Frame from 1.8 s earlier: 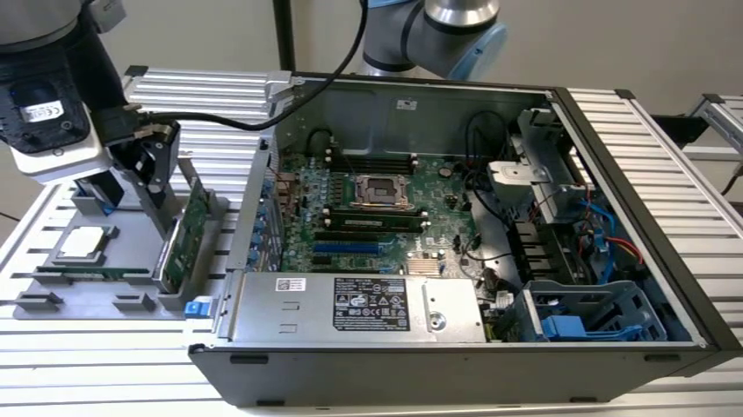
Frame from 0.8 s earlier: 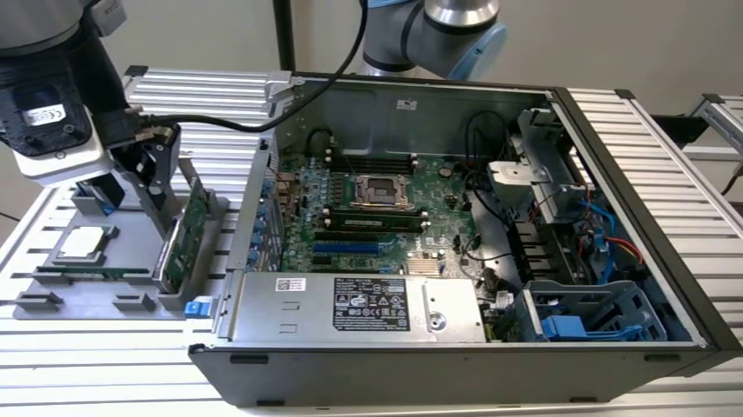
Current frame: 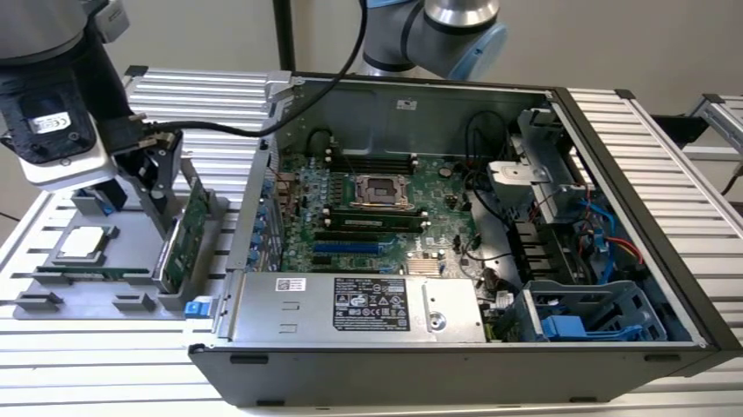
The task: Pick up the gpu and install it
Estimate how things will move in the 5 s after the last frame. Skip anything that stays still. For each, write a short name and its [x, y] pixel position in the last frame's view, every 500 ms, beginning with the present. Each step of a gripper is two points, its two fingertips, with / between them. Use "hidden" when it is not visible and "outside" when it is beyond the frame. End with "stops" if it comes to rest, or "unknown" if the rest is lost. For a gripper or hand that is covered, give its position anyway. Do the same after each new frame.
gripper: [176, 201]/[89, 196] [177, 204]/[90, 199] [178, 206]/[92, 201] [179, 208]/[93, 203] [180, 210]/[95, 205] [181, 213]/[96, 208] [182, 214]/[98, 210] [183, 217]/[99, 212] [184, 219]/[101, 214] stops

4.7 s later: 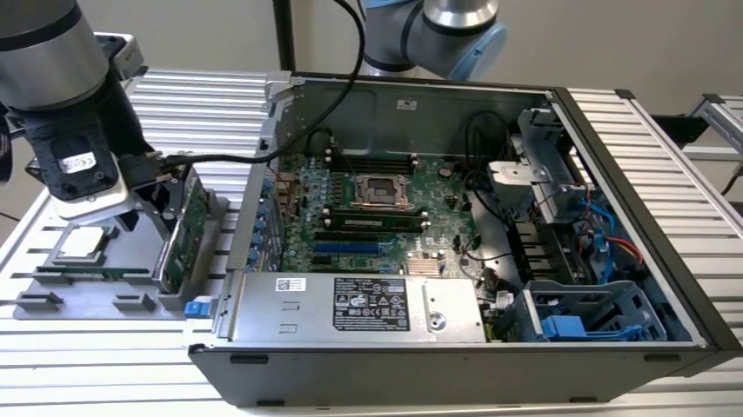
gripper: [185, 222]/[103, 217] [186, 224]/[104, 219] [187, 226]/[106, 221] [188, 228]/[107, 223] [189, 230]/[109, 226] [190, 232]/[110, 228] [191, 236]/[112, 231] [192, 239]/[114, 234] [193, 241]/[116, 237] [194, 244]/[117, 240] [195, 246]/[119, 242]

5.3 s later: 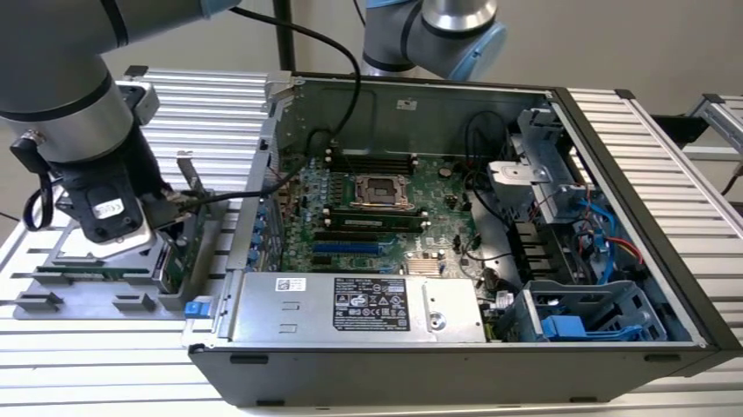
gripper: [196, 248]/[120, 244] [196, 248]/[121, 244] [196, 250]/[121, 246] [197, 250]/[122, 246] [198, 247]/[125, 243] [200, 243]/[127, 239] [201, 240]/[130, 236] [202, 240]/[130, 236] [202, 240]/[130, 236] [170, 244]/[170, 244] [170, 244]/[170, 244]

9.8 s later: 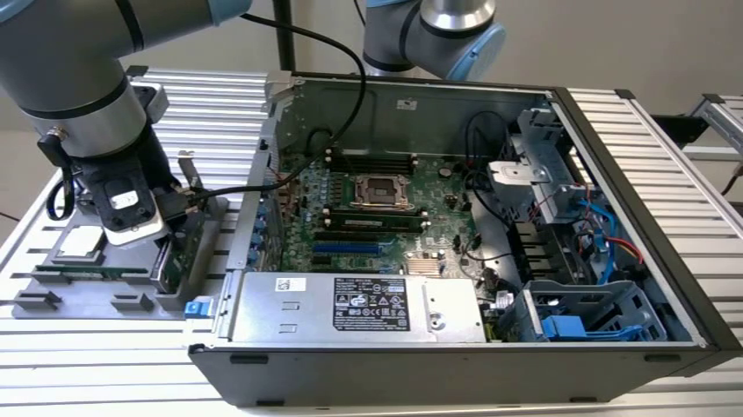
green graphics card: [181, 237] [181, 237] [181, 237] [181, 237] [181, 237] [181, 237] [180, 236] [178, 234] [177, 231] [175, 228] [173, 225]
gripper: [170, 244]/[170, 244] [170, 244]/[170, 244] [170, 244]/[170, 244] [170, 244]/[170, 244] [170, 244]/[170, 244] [170, 244]/[170, 244] [169, 242]/[169, 242] [167, 239]/[167, 239] [165, 235]/[165, 235] [163, 232]/[163, 232] [161, 228]/[161, 228]

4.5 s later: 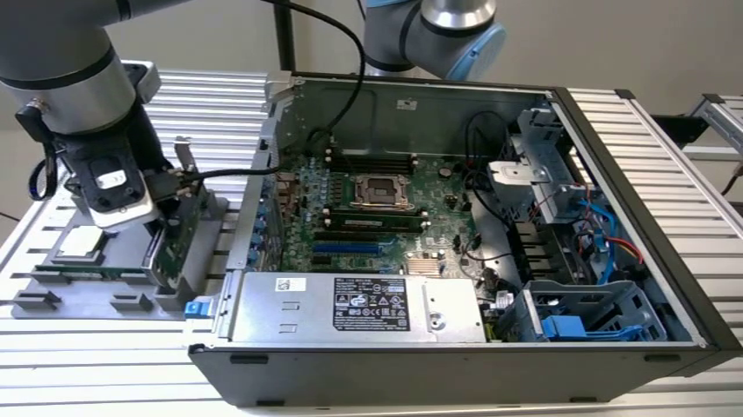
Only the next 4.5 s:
green graphics card: [175, 228] [173, 225] [170, 221] [168, 217] [166, 213] [164, 210] stops
gripper: [163, 232]/[163, 232] [161, 228]/[161, 228] [159, 224]/[159, 224] [157, 220]/[157, 220] [155, 215]/[155, 215] [153, 211]/[153, 211] [151, 207]/[151, 207] stops

